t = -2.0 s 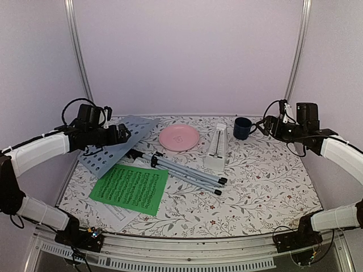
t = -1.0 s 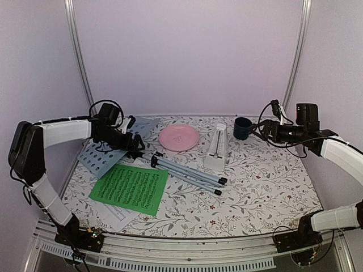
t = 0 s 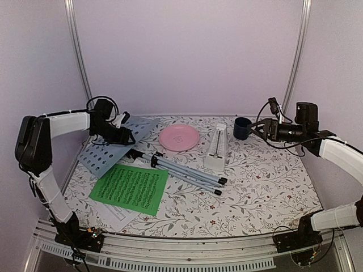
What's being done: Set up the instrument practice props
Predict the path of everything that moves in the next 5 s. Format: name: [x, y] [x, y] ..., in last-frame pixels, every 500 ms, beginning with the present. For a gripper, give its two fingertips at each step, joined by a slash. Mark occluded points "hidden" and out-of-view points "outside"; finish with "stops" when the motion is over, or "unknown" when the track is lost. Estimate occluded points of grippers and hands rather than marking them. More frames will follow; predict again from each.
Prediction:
light blue perforated music stand: [142, 154] [142, 154] [141, 154] [138, 130] [146, 91] [169, 78] [183, 69] [187, 70] [188, 70] [190, 72] [186, 72]
robot's left gripper: [125, 142]/[135, 143] [132, 147]/[136, 148] [133, 148]/[133, 148] [134, 127]/[134, 128] [141, 100]/[141, 100] [165, 92]/[165, 92] [173, 88]/[173, 88] [178, 93]/[178, 93] stops
robot's right gripper: [248, 127]/[256, 130] [247, 129]/[255, 131] [248, 130]/[255, 132] [251, 126]/[258, 128] [255, 122]/[261, 123] [255, 122]/[261, 120] [233, 140]/[238, 137] [209, 143]/[213, 139] [196, 144]/[198, 142] [191, 144]/[195, 140] [189, 145]/[195, 139]

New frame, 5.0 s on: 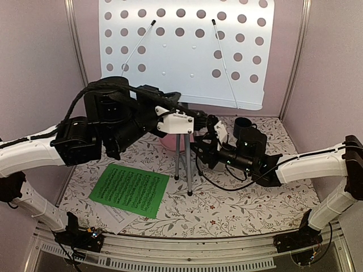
light blue perforated music stand: [185, 72] [179, 71] [177, 71] [188, 74] [195, 77] [202, 80] [210, 83] [210, 83] [211, 83] [215, 84] [227, 85]
robot's left gripper: [179, 95]/[179, 95] [174, 93]/[174, 93] [170, 90]/[170, 91] [176, 94]/[176, 94] [180, 96]/[180, 97] [181, 90]/[182, 99] [131, 88]/[145, 109] [156, 145]/[165, 157] [182, 150]/[188, 160] [187, 149]/[189, 151] [185, 142]/[186, 144]
robot's right gripper: [189, 145]/[195, 139] [183, 143]/[189, 137] [193, 141]/[199, 132] [195, 143]/[199, 136] [200, 144]/[201, 141] [202, 147]/[203, 144] [203, 147]/[205, 145] [203, 147]/[205, 145] [204, 147]/[205, 144] [204, 147]/[206, 144] [206, 144]/[207, 141]

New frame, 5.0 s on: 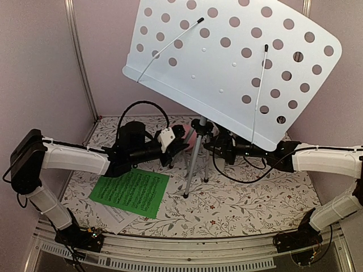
light blue perforated music stand: [227, 85] [222, 79] [203, 73] [194, 69] [193, 69] [195, 70] [188, 67] [186, 66] [191, 67] [194, 66] [194, 66]
robot's left gripper: [184, 141]/[186, 143] [185, 135]/[186, 137] [181, 131]/[182, 133] [176, 128]/[178, 130] [176, 128]/[178, 131] [177, 128]/[178, 131] [175, 128]/[176, 130] [171, 129]/[172, 131] [175, 128]/[176, 130] [171, 130]/[174, 138] [160, 141]/[167, 151]
robot's right gripper: [206, 144]/[207, 141] [205, 138]/[206, 136] [203, 140]/[208, 130] [205, 152]/[210, 142] [201, 159]/[208, 150] [197, 154]/[203, 148] [200, 153]/[201, 151] [200, 154]/[202, 152] stops

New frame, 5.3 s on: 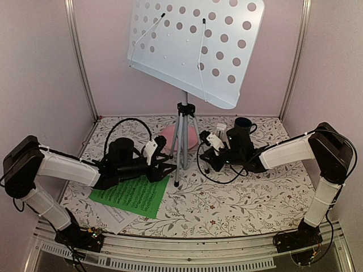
light blue perforated music stand: [194, 66] [194, 66] [194, 66] [198, 68] [200, 73] [207, 71] [213, 72] [217, 71] [212, 69] [212, 68] [215, 68]
robot's left gripper: [169, 158]/[175, 167] [178, 166]/[183, 171] [180, 168]/[182, 169] [177, 174]/[178, 175] [176, 181]/[177, 182] [183, 179]/[184, 180] [186, 181]/[187, 182] [194, 180]/[195, 181] [192, 179]/[194, 180] [195, 178]/[196, 179] [199, 179]/[201, 180]
robot's right gripper: [202, 156]/[203, 154] [202, 156]/[203, 155] [202, 157]/[204, 155] [208, 161]/[209, 159] [214, 166]/[215, 164] [218, 163]/[220, 161] [225, 161]/[227, 159] [231, 155]/[233, 153] [225, 149]/[226, 147] [229, 147]/[230, 145] [230, 147]/[231, 145]

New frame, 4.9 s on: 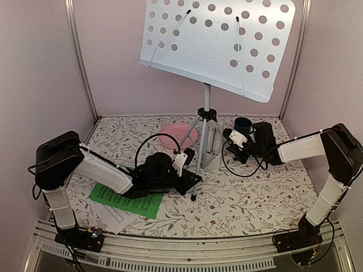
green sheet music: [131, 190] [131, 190] [131, 190] [131, 190] [131, 190] [131, 190] [131, 190] [131, 187] [133, 182] [136, 169] [140, 145]
robot's left gripper: [199, 179]/[200, 180] [200, 179]/[203, 181] [198, 188]/[208, 195] [176, 177]/[193, 184] [140, 194]/[154, 182] [130, 217]/[144, 200] [127, 212]/[134, 198] [127, 206]/[129, 196] [125, 195]/[126, 189] [131, 175]/[131, 175] [134, 149]/[134, 149]
robot's right gripper: [229, 147]/[231, 145] [230, 147]/[234, 141] [225, 149]/[237, 135] [225, 152]/[241, 136] [220, 161]/[236, 147] [216, 169]/[232, 155] [211, 168]/[227, 154] [209, 167]/[225, 153] [207, 168]/[222, 154] [205, 168]/[220, 154] [200, 167]/[212, 151]

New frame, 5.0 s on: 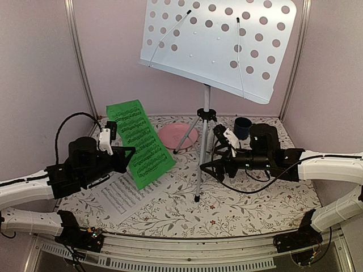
green sheet music: [140, 145] [142, 131] [146, 132] [149, 134] [150, 134] [158, 138] [171, 150] [189, 175] [190, 182] [184, 190] [185, 192]
robot's left gripper: [134, 149]/[134, 149] [125, 145]/[125, 145] [122, 151]/[122, 151] [125, 153]/[125, 153] [131, 158]/[131, 158] [134, 154]/[134, 155] [126, 138]/[133, 157] [140, 121]/[148, 144] [166, 133]/[167, 157] [179, 165]/[176, 179] [175, 178]/[175, 178]
robot's right gripper: [200, 167]/[212, 151] [203, 165]/[213, 149] [205, 163]/[213, 146] [204, 163]/[210, 146] [194, 165]/[197, 150] [196, 159]/[196, 158] [213, 164]/[213, 164] [222, 179]/[222, 179] [217, 187]/[217, 186] [215, 189]/[215, 189] [211, 187]/[212, 186]

